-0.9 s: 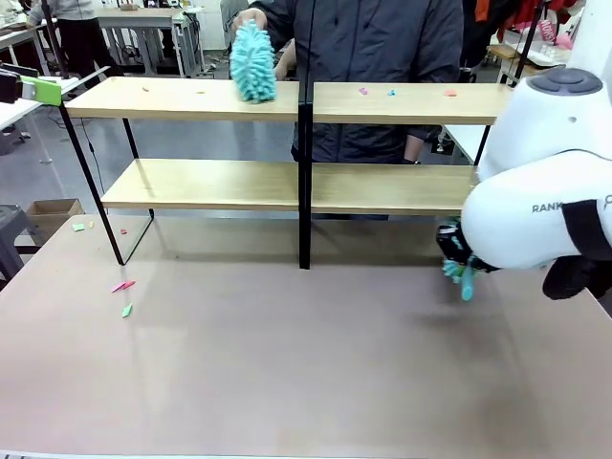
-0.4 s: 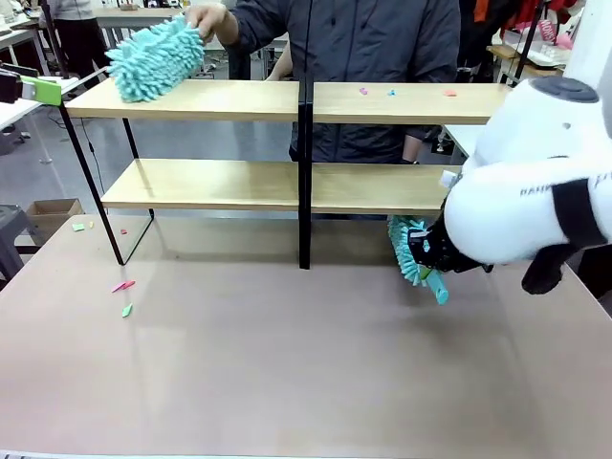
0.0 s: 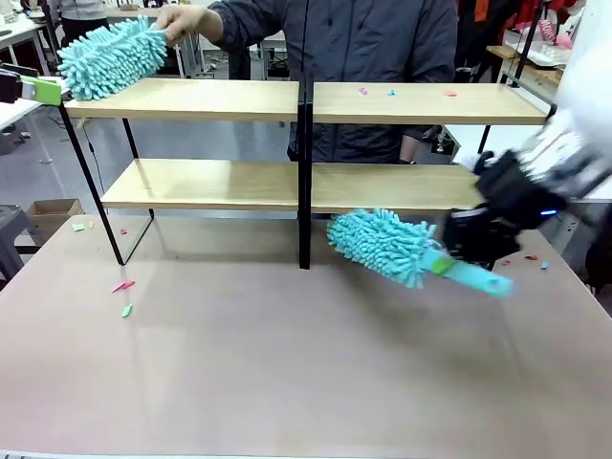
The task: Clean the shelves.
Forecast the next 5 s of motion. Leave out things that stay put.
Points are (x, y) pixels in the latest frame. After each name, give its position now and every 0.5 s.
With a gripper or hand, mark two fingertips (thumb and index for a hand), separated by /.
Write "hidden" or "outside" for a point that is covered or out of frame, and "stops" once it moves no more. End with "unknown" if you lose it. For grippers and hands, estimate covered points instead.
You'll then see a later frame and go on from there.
turquoise microfiber duster with flat handle: (407, 252) (535, 285) hidden hidden hidden hidden hidden hidden (493, 236) (470, 299) (457, 328)
turquoise microfiber duster: (118, 58) (127, 61) (195, 97) (263, 133) hidden hidden hidden hidden (364, 42) (340, 59) (364, 66)
small yellow scrap: (83, 123) (87, 225) (87, 225) (87, 225) (87, 225) (87, 225) (87, 225) (87, 225) (87, 225) hidden hidden
human hand on the left: (167, 36)/(156, 32) (169, 41)/(156, 35) (207, 80)/(196, 78) (245, 118)/(236, 121) (273, 182)/(268, 191) (273, 206)/(269, 216) (268, 208)/(266, 217) (291, 125)/(284, 136) (318, 41)/(306, 53) (335, 34)/(325, 46) (363, 35)/(356, 47)
human hand on the right: (398, 189)/(402, 202) (398, 189)/(402, 202) (395, 191)/(399, 203) (392, 193)/(396, 205) (387, 197)/(391, 208) (386, 206)/(389, 217) (389, 209)/(394, 219) (394, 194)/(399, 205) (400, 179)/(404, 192) (408, 186)/(412, 198) (413, 188)/(417, 201)
robot's left gripper: (56, 95)/(33, 77) (56, 95)/(33, 77) (56, 95)/(33, 77) (56, 95)/(33, 77) (56, 95)/(33, 77) (56, 95)/(33, 77) (56, 95)/(33, 77) (61, 108)/(41, 90) (86, 236)/(80, 249) (152, 255)/(142, 277) (123, 245)/(114, 268)
robot's right gripper: (444, 275)/(438, 273) outside outside outside outside outside outside outside (610, 295)/outside (529, 350)/(529, 350) (533, 344)/(532, 342)

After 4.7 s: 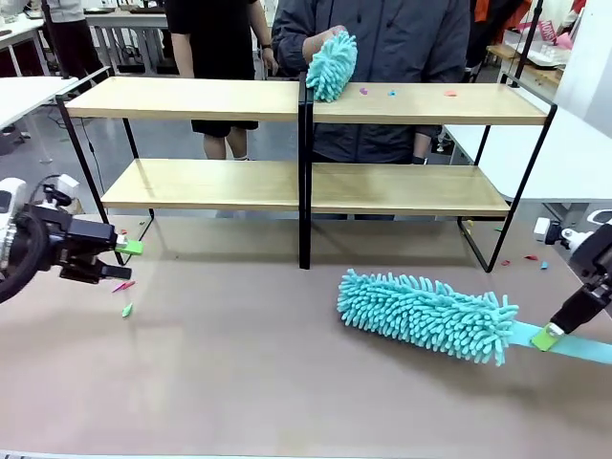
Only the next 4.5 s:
turquoise microfiber duster with flat handle: (461, 324) (455, 331) (448, 339) stops
turquoise microfiber duster: (331, 65) (386, 67) (442, 70) (476, 71) (493, 70) (480, 25) (366, 153) hidden hidden hidden
small pink scrap: (363, 91) hidden hidden hidden hidden (480, 244) stops
small blue scrap: (391, 93) hidden hidden hidden (528, 229) hidden hidden hidden hidden hidden
small salmon scrap: (450, 93) hidden hidden hidden (571, 190) hidden hidden hidden hidden hidden
human hand on the left: (341, 32)/(333, 43) (378, 37)/(372, 50) (415, 42)/(411, 57) (443, 45)/(438, 60) (447, 43)/(447, 60) (427, 46)/(416, 63) (337, 141)/(330, 152) (284, 195)/(281, 205) (266, 206)/(266, 217) (260, 205)/(263, 216)
human hand on the right: (411, 188)/(415, 201) (414, 188)/(418, 201) (418, 188)/(421, 201) (420, 188)/(424, 201) (420, 188)/(424, 201) (416, 188)/(420, 201) (406, 190)/(410, 203) (395, 199)/(399, 211) (390, 207)/(395, 218) (389, 204)/(394, 215)
robot's left gripper: (139, 252)/(129, 274) (126, 247)/(116, 269) stops
robot's right gripper: (532, 348)/(531, 347) (536, 340)/(534, 336) (595, 251)/(579, 246) outside outside outside stops

